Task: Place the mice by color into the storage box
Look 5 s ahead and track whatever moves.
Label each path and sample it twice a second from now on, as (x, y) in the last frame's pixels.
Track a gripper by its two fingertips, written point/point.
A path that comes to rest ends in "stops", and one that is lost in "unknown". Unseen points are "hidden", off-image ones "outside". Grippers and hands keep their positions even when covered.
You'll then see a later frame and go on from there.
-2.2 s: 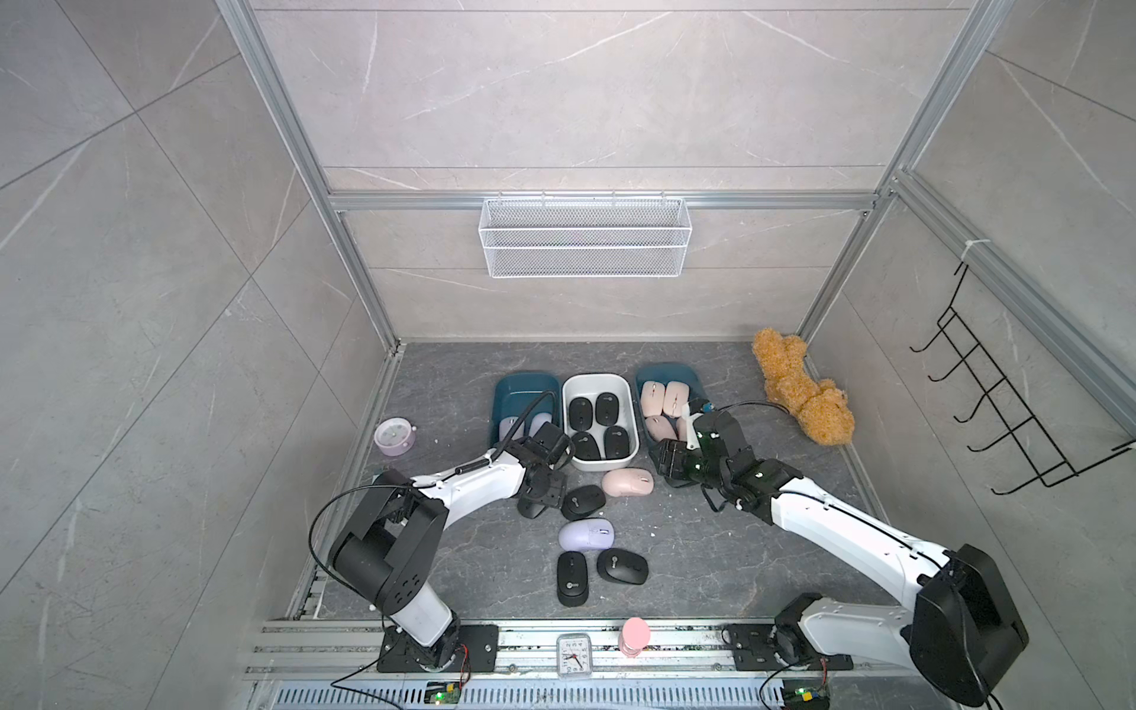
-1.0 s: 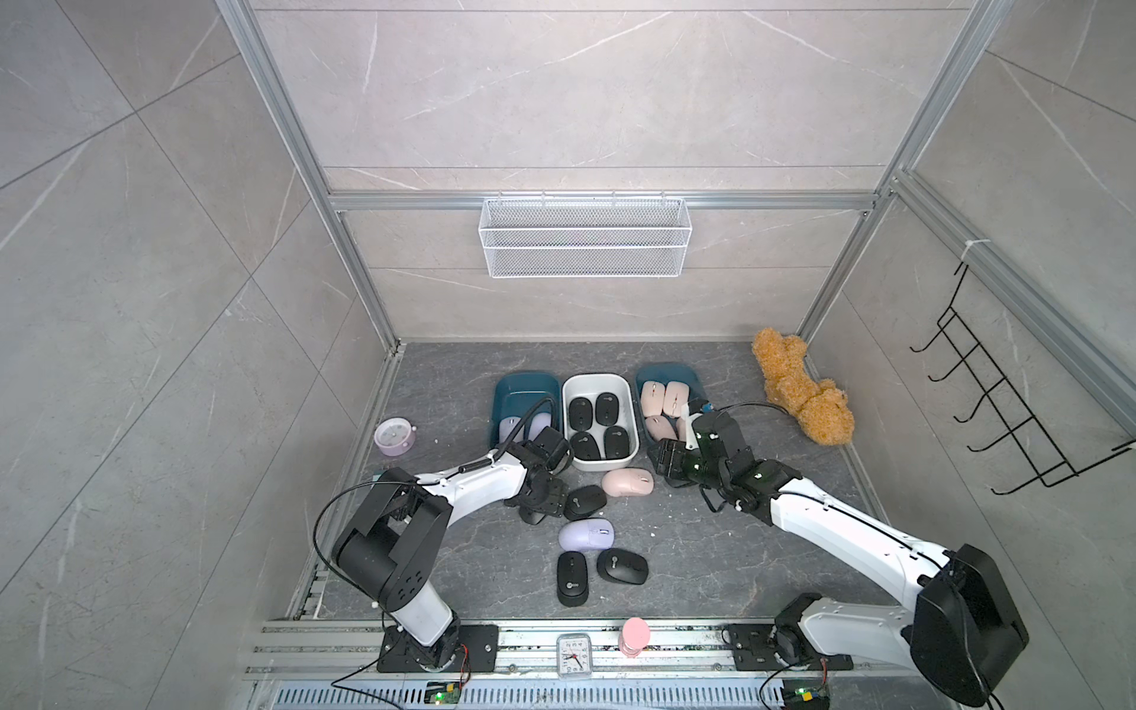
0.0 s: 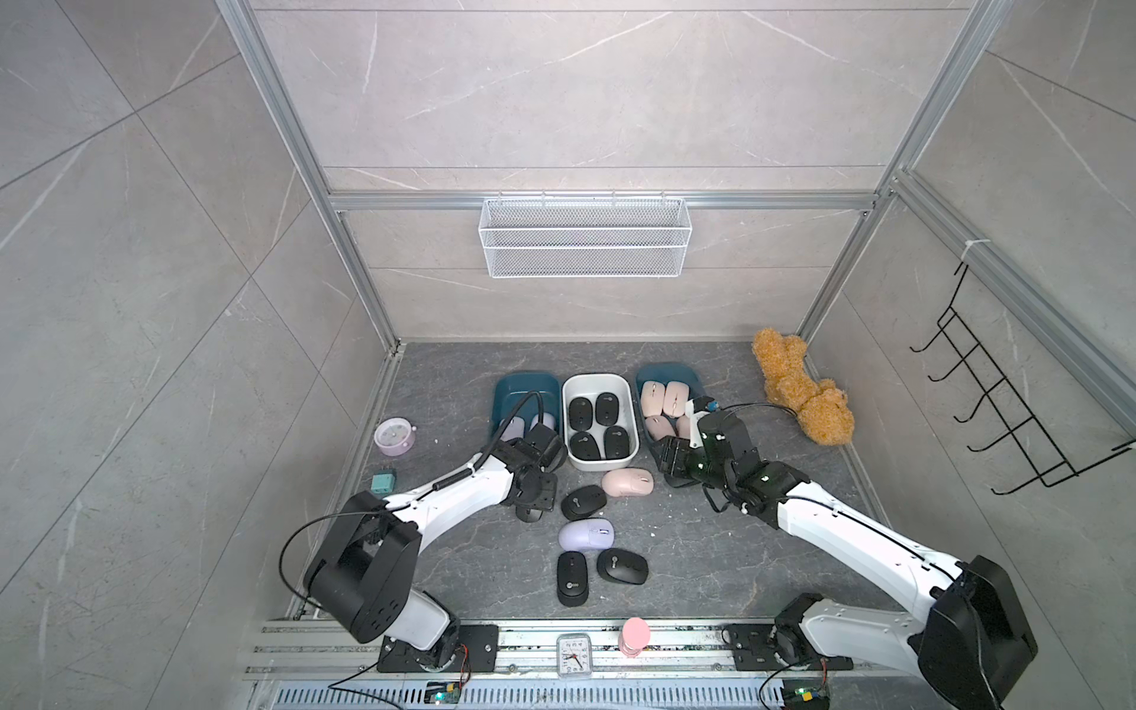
black mouse: (536, 499) (534, 467) (567, 433) (602, 407) stops
robot's left gripper: (520, 496)/(546, 499) (519, 461)/(547, 462) (560, 413)/(586, 417) (594, 396)/(617, 399) (601, 401)/(624, 404) (600, 408)/(622, 412) (599, 407)/(624, 411) (603, 379)/(630, 382) (591, 383)/(620, 387) (548, 426)/(579, 432) (557, 501)/(586, 513)
robot's right gripper: (651, 447)/(675, 451) (652, 445)/(677, 449) (654, 446)/(678, 451) (657, 448)/(682, 453) (660, 455)/(685, 460) stops

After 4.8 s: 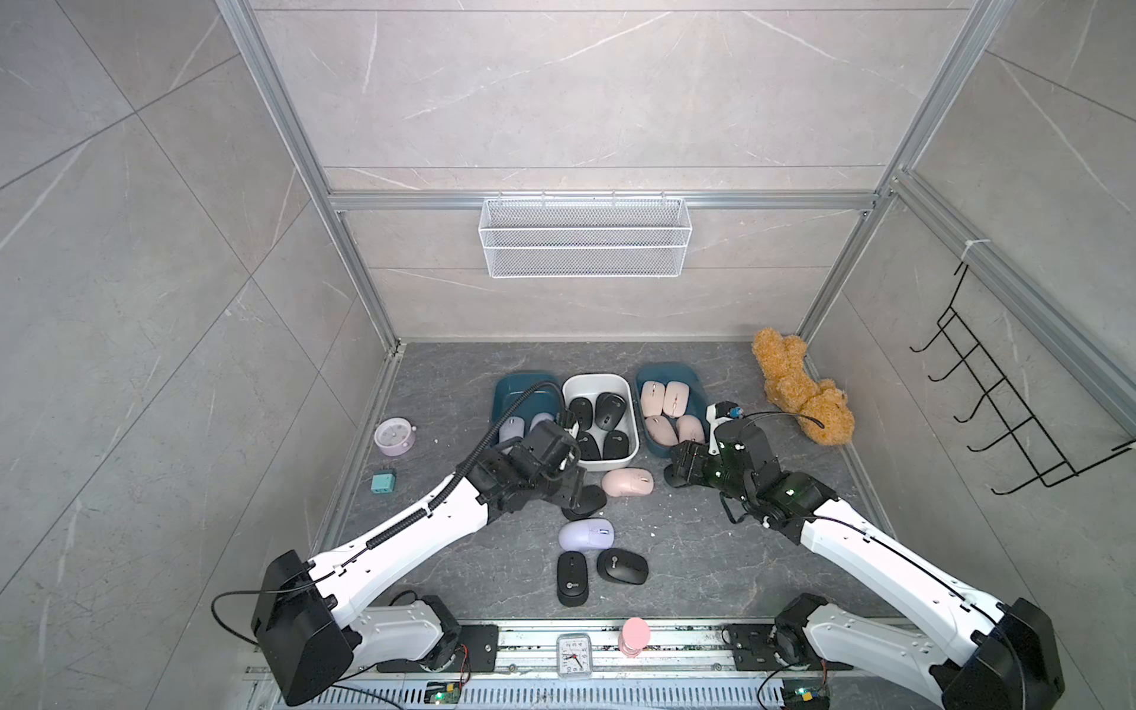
robot's left gripper: (551, 472)/(581, 482) (558, 504)/(588, 517) (558, 495)/(587, 508) (559, 500)/(588, 515) (566, 498)/(593, 513) (571, 494)/(597, 509) (572, 493)/(598, 510) (573, 494)/(598, 511) (577, 498)/(598, 512) (566, 493)/(589, 504) (572, 444)/(598, 453)

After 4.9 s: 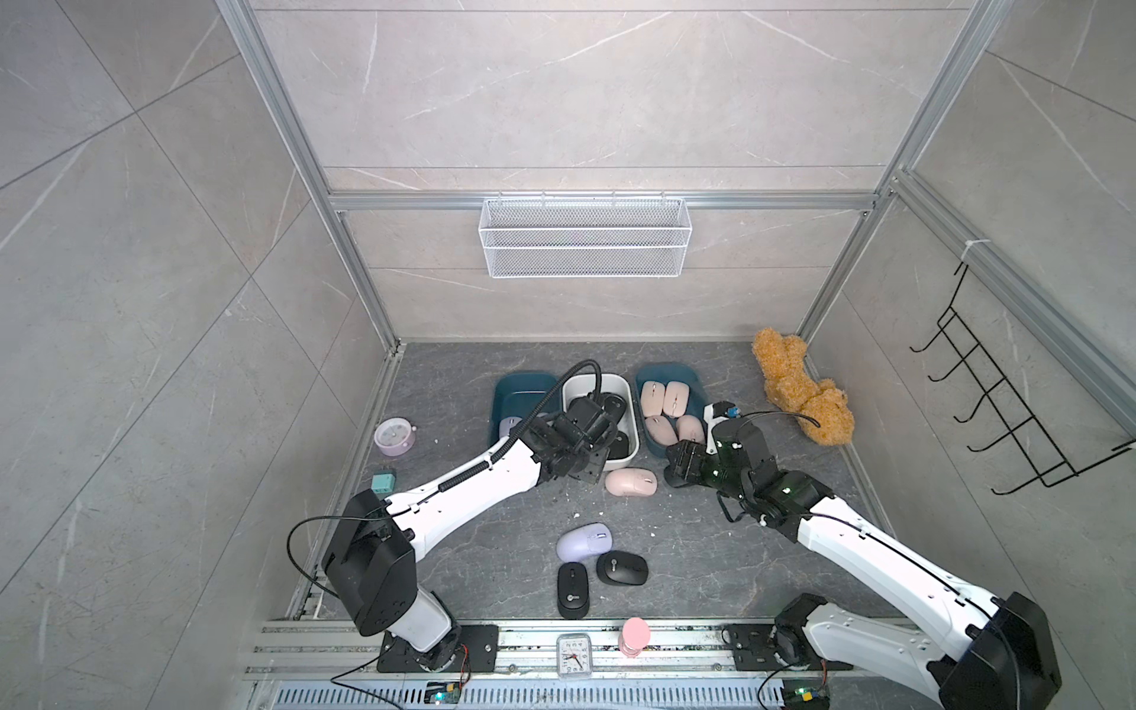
robot's left gripper: (570, 453)/(596, 462) (577, 409)/(603, 416) (582, 397)/(606, 401) (580, 396)/(603, 399) (579, 402)/(602, 405) (576, 405)/(598, 408) (573, 406)/(599, 409) (573, 397)/(600, 400) (569, 377)/(598, 379) (543, 386)/(574, 389) (512, 456)/(545, 460)

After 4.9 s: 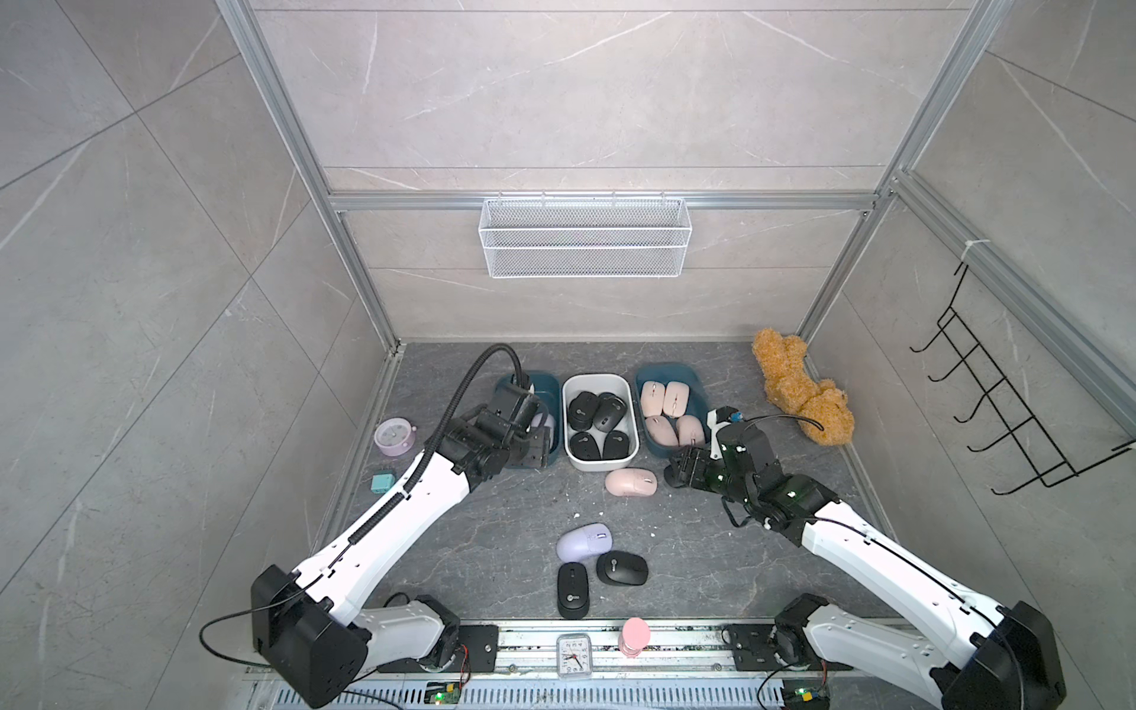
lavender mouse: (584, 541) (584, 541) (584, 541) (584, 541) (584, 540) (583, 533) (581, 525) (580, 521) stops
robot's left gripper: (512, 440)/(545, 443) (539, 514)/(569, 528) (559, 538)/(588, 554) (563, 544)/(591, 561) (563, 538)/(591, 556) (560, 526)/(588, 542) (560, 515)/(589, 531) stops

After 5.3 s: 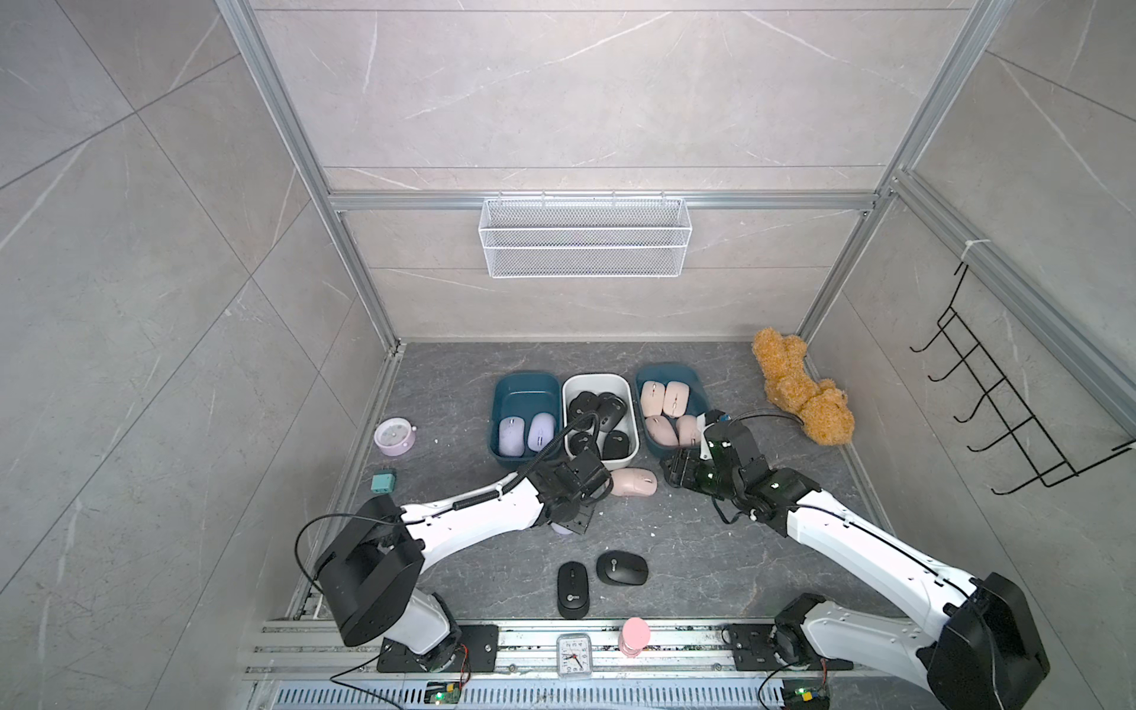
lavender mouse: (572, 513) (556, 479) hidden (522, 405) (522, 404) (522, 402) (522, 404) (522, 405) (522, 405) hidden (522, 405)
robot's left gripper: (558, 504)/(582, 514) (531, 451)/(557, 455) (518, 408)/(542, 409) (510, 405)/(532, 406) (510, 405)/(532, 406) (511, 400)/(532, 401) (508, 403)/(534, 405) (507, 392)/(534, 394) (506, 379)/(537, 380) (505, 431)/(537, 433) (496, 447)/(528, 447)
robot's right gripper: (661, 461)/(686, 469) (660, 461)/(685, 468) (656, 458)/(680, 465) (656, 457)/(680, 465) (655, 458)/(680, 465) (655, 459)/(679, 467) (654, 460)/(678, 468) (655, 461)/(679, 468) (652, 472)/(677, 475) (634, 509)/(658, 500) (613, 552)/(635, 531)

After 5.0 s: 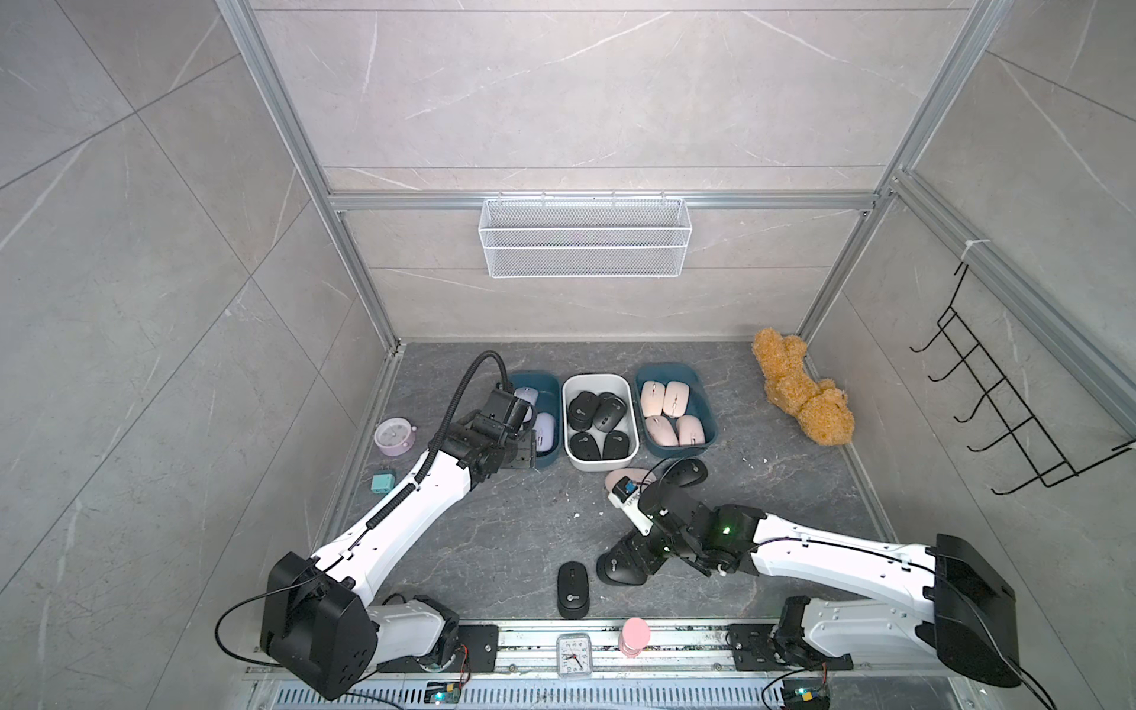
black mouse: (621, 568) (621, 568) (621, 568) (621, 568) (623, 567) (626, 566) (628, 565) (629, 539) (626, 507) (610, 458) (603, 437)
robot's right gripper: (613, 552)/(635, 531) (611, 584)/(630, 554) (608, 585)/(631, 548) (604, 579)/(625, 546) (603, 569)/(625, 540) (609, 571)/(633, 543) (612, 566)/(632, 545) (618, 551)/(639, 531) (609, 492)/(634, 479) (590, 438)/(615, 430) (578, 423)/(602, 419)

